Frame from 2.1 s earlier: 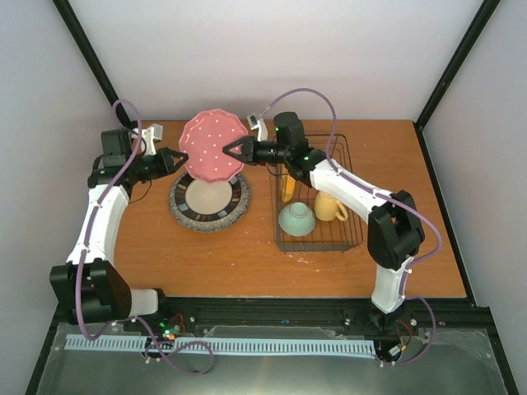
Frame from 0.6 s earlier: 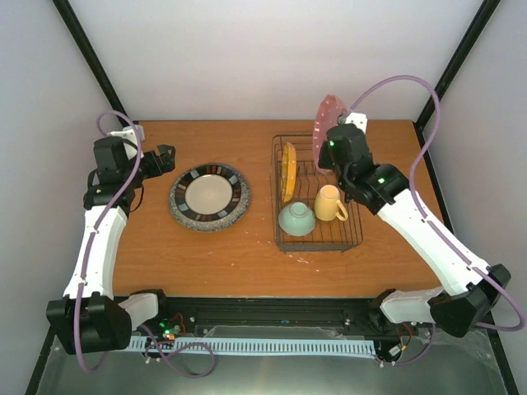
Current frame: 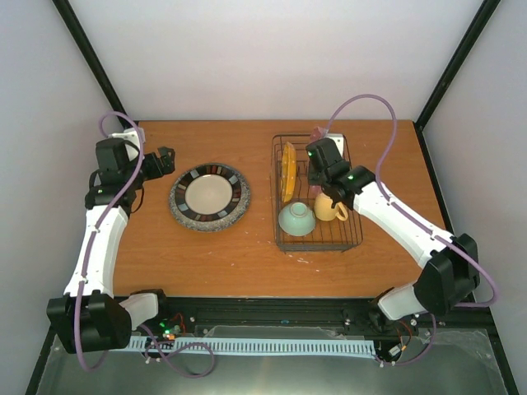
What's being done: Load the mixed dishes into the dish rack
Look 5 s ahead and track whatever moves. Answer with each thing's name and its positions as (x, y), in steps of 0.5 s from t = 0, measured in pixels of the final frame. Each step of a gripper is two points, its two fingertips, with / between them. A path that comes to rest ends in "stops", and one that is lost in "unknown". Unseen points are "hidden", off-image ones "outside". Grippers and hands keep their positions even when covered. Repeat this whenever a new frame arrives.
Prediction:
pink polka-dot plate: (318, 159) (312, 164) (307, 168) stops
cream plate with dark striped rim: (208, 193) (208, 193) (208, 193) (208, 193) (208, 193) (208, 193) (209, 193) (213, 193) (220, 192) (222, 187) (225, 168)
robot's left gripper: (145, 159)/(174, 152) (144, 159)/(174, 152) (143, 160)/(173, 153) (143, 160)/(172, 154) (151, 166)/(178, 158) (163, 186)/(186, 175) (174, 210)/(193, 199) (187, 207)/(193, 203) (195, 204)/(197, 202) (195, 191)/(196, 190) (198, 179)/(198, 178)
robot's right gripper: (322, 164)/(329, 164) (317, 169)/(323, 170) (313, 172)/(319, 172) (307, 176)/(315, 176) (305, 170)/(323, 170) (324, 144)/(344, 147) (329, 146)/(347, 148) (332, 145)/(350, 148) (331, 146)/(348, 148) (310, 147)/(333, 148) (277, 159)/(295, 159)

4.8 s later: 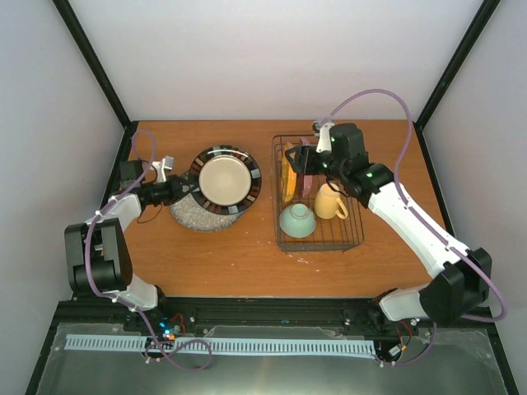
cream plate with dark striped rim: (225, 180) (225, 144) (226, 145) (224, 136) (225, 138) (225, 142) (225, 145) (252, 144) (289, 134) (323, 135) (328, 141)
robot's left gripper: (197, 185)/(198, 185) (192, 151)/(193, 150) (193, 151)/(193, 151) (191, 142)/(191, 141) (192, 145)/(192, 144) (196, 148)/(196, 148) (196, 147)/(197, 146) (176, 144)/(194, 143) (140, 135)/(169, 131) (132, 143)/(162, 138) (133, 144)/(163, 139)
robot's right gripper: (286, 153)/(306, 153) (264, 163)/(278, 163) (262, 157)/(273, 158) (274, 157)/(285, 157) (267, 150)/(274, 152) (240, 147)/(244, 147) (242, 147)/(244, 147) (250, 157)/(252, 158) (297, 142)/(299, 142) (354, 150)/(358, 151) (353, 158)/(357, 158)

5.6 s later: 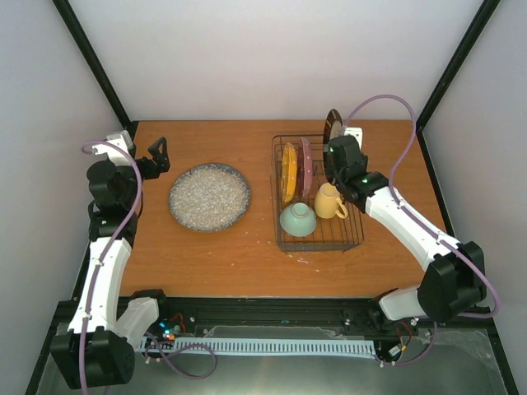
cream plate with dark striped rim: (333, 147) (326, 161) (326, 163) (324, 164) (320, 167) (312, 171) (314, 169) (320, 166) (324, 165) (322, 168) (314, 171)
yellow mug: (329, 202) (332, 216) (333, 219) (333, 219) (334, 219) (335, 220) (335, 220) (336, 219) (342, 217) stops
mint green bowl: (297, 220) (297, 220) (297, 220) (297, 220) (298, 220) (299, 218) (300, 218) (301, 218) (307, 218) stops
robot's left gripper: (133, 144)/(163, 139) (134, 144)/(165, 139) (136, 145)/(166, 140) (140, 153)/(169, 147) (141, 155)/(170, 149) (142, 156)/(171, 150) (153, 161)/(179, 156) (154, 164)/(180, 158) (154, 164)/(180, 158) (160, 186)/(184, 175) (158, 204)/(180, 190)
robot's right gripper: (343, 154)/(347, 154) (336, 163)/(340, 163) (335, 168)/(338, 168) (331, 168)/(335, 168) (329, 176)/(332, 176) (315, 190)/(329, 189) (318, 183)/(335, 182) (322, 183)/(338, 183) (333, 179)/(352, 181) (341, 159)/(365, 164) (350, 150)/(377, 157)

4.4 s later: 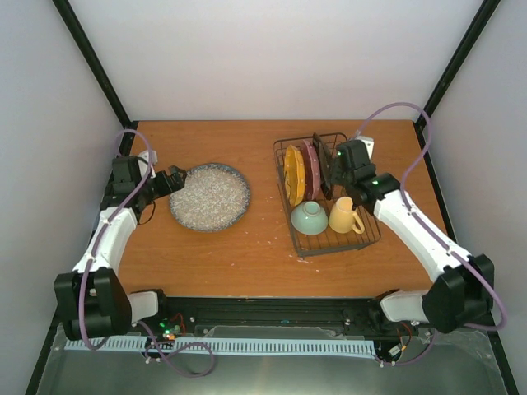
pink polka-dot plate: (311, 170) (302, 171) (301, 172) (301, 172) (301, 172) (301, 172) (302, 171) (310, 170) (312, 170) (304, 171) (303, 171)
robot's left gripper: (161, 183)/(185, 173) (158, 201)/(180, 187) (163, 211)/(183, 197) (164, 212)/(184, 199) (166, 211)/(185, 198) (166, 211)/(186, 198) (166, 211)/(185, 198) (165, 210)/(185, 197) (163, 210)/(183, 197) (163, 214)/(183, 201) (164, 217)/(184, 204)
robot's right gripper: (338, 164)/(361, 169) (350, 149)/(377, 156) (346, 152)/(372, 157) (322, 163)/(333, 163) (297, 166)/(298, 166) (294, 167)/(295, 166) (302, 172)/(303, 172) (325, 168)/(326, 168) (328, 159)/(339, 160) (335, 149)/(348, 150) (315, 157)/(328, 157)

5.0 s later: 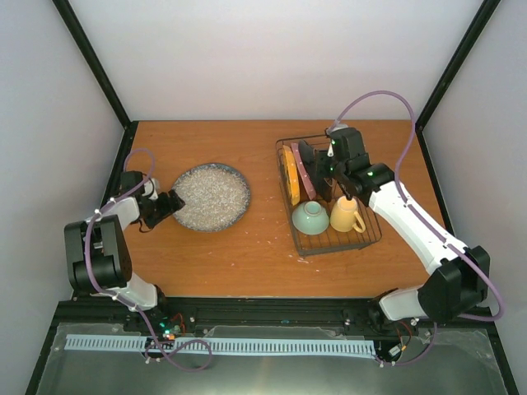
large gray speckled plate: (209, 197) (217, 195) (225, 194) (223, 192) (221, 180) (220, 159) (220, 153) (215, 153) (243, 152) (300, 130) (345, 134)
robot's left gripper: (163, 217)/(184, 203) (171, 213)/(184, 204) (192, 206)/(192, 206) (192, 207)/(192, 206) (183, 186)/(184, 185) (179, 168)/(180, 167) (179, 166)/(180, 166) (174, 166)/(179, 161) (139, 155)/(163, 145) (136, 166)/(161, 155) (135, 166)/(161, 154)
robot's right gripper: (316, 157)/(328, 156) (314, 158)/(326, 157) (315, 158)/(327, 157) (310, 159)/(327, 157) (287, 160)/(305, 157) (263, 167)/(276, 167) (246, 158)/(255, 160) (240, 159)/(241, 159) (262, 160)/(264, 160) (333, 132)/(336, 133) (356, 140)/(361, 141)

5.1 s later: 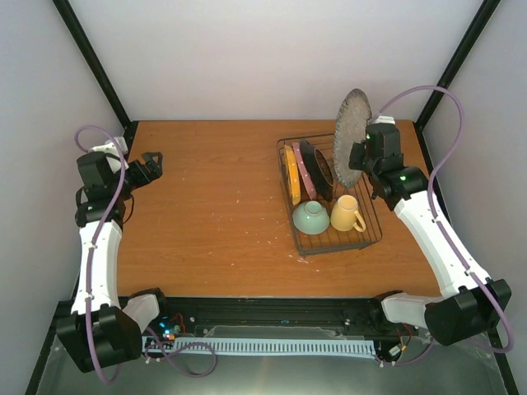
cream plate with dark striped rim: (317, 170) (317, 170) (317, 170) (317, 170) (317, 170) (317, 170) (317, 170) (317, 170) (320, 169) (327, 165) (329, 165)
large gray speckled plate: (352, 138) (357, 150) (352, 158) (349, 160) stops
robot's left gripper: (135, 166)/(161, 155) (136, 168)/(162, 157) (136, 169)/(162, 158) (137, 169)/(162, 158) (138, 169)/(163, 158) (140, 169)/(164, 158) (141, 172)/(165, 161) stops
robot's right gripper: (364, 144)/(368, 145) (370, 151)/(374, 151) (364, 156)/(368, 156) (354, 159)/(367, 157) (355, 146)/(380, 145) (359, 126)/(377, 126) (311, 156)/(312, 156) (297, 164)/(297, 164) (304, 165)/(305, 165) (329, 161)/(331, 161) (321, 151)/(336, 150)

